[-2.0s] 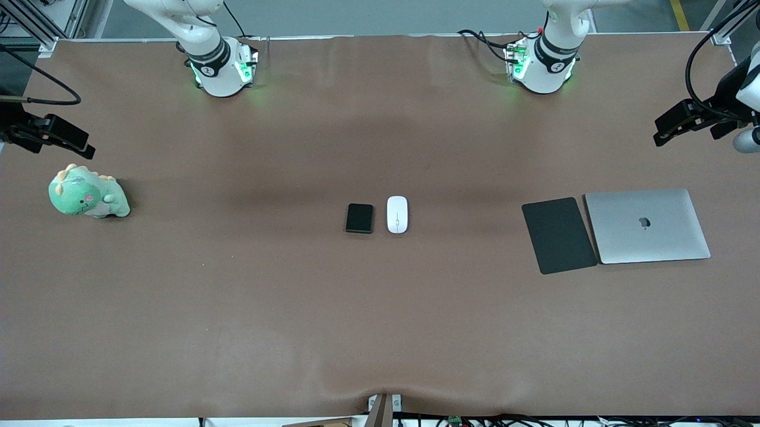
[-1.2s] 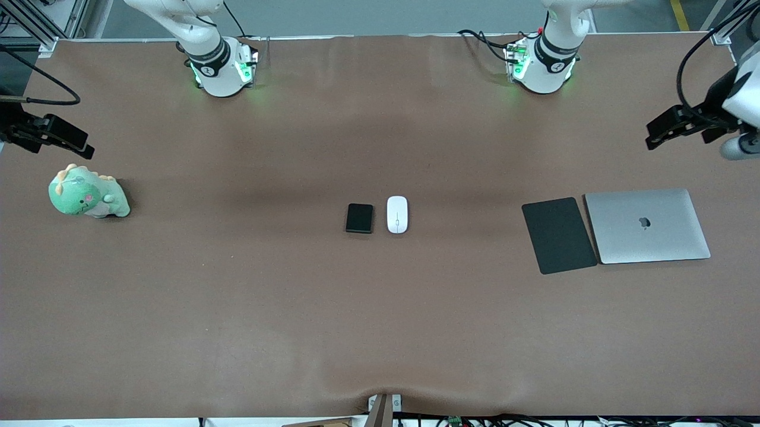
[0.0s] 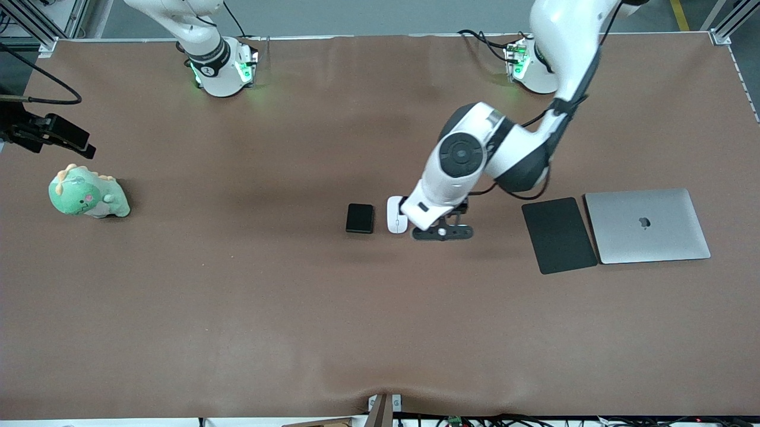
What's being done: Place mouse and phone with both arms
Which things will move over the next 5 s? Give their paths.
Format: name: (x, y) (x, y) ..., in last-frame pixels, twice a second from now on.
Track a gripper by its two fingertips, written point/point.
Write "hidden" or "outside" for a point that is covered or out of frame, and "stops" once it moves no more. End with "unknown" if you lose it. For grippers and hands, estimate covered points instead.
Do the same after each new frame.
white computer mouse: (397, 215) hidden hidden hidden hidden hidden (543, 232) (564, 235) stops
robot's left gripper: (411, 214)/(446, 213) (386, 214)/(416, 212) (385, 212)/(412, 210) (388, 214)/(411, 213) (400, 221)/(420, 220) (449, 231)/(472, 231) (530, 237)/(553, 237) (553, 238)/(574, 237) (553, 235)/(573, 234) (551, 237)/(581, 236) (574, 245)/(610, 242)
robot's right gripper: (44, 149)/(92, 154) (51, 149)/(99, 154) (80, 170)/(128, 172) (121, 185)/(166, 183) (198, 195)/(239, 191) (284, 209)/(321, 207) (329, 223)/(361, 223) (347, 215)/(378, 217) (345, 219)/(375, 221) (342, 228)/(372, 231) (345, 230)/(370, 233)

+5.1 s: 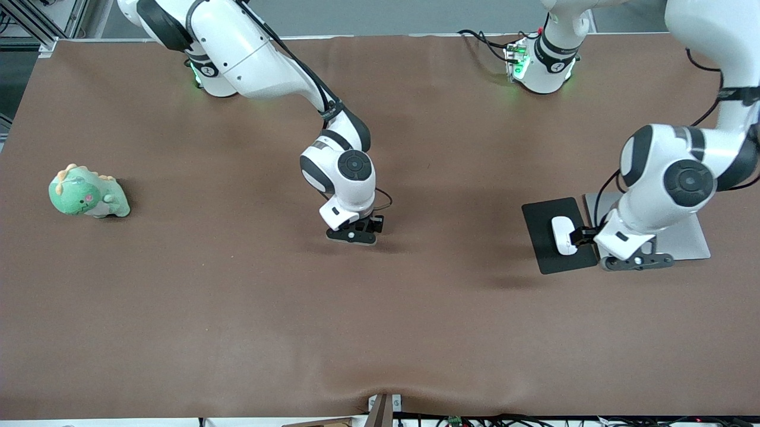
small black phone: (360, 221) (349, 238) (274, 247) (200, 234) (169, 226) (147, 224) stops
robot's left gripper: (579, 244)/(617, 242) (623, 223)/(671, 218) (643, 182)/(696, 175) (644, 168)/(697, 161) (650, 168)/(703, 159) (640, 163)/(690, 156) (640, 157)/(691, 154) stops
robot's right gripper: (345, 230)/(370, 234) (329, 248)/(355, 254) (251, 262)/(278, 269) (175, 249)/(202, 257) (139, 234)/(165, 239) (129, 239)/(154, 239) (133, 236)/(156, 238) (135, 238)/(159, 239) (131, 237)/(155, 238) stops

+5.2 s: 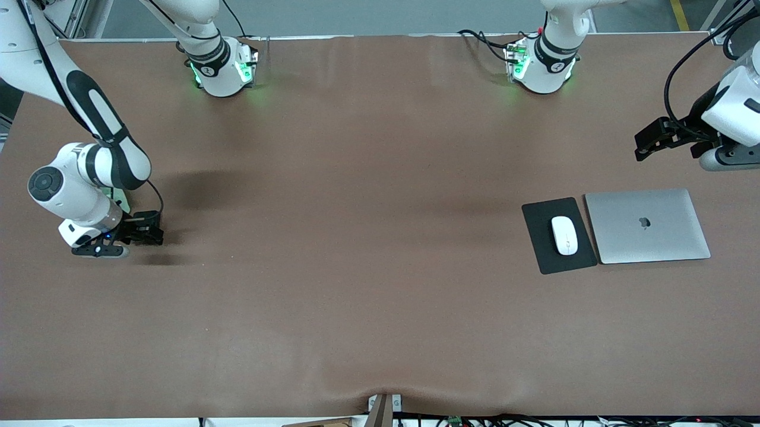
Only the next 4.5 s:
robot's left gripper: (639, 157)/(691, 154) (639, 157)/(691, 154) (640, 157)/(691, 154) (640, 157)/(691, 154) (640, 157)/(691, 154) (641, 157)/(692, 154) (642, 156)/(694, 154) (643, 156)/(695, 153) (644, 156)/(695, 153) (659, 155)/(711, 150)
robot's right gripper: (129, 242)/(159, 242) (134, 249)/(168, 247) (136, 241)/(174, 237) (105, 212)/(149, 210) (60, 186)/(109, 185) (38, 161)/(91, 159) (21, 153)/(71, 152) (37, 150)/(85, 148) (43, 152)/(91, 150) (56, 155)/(101, 154)

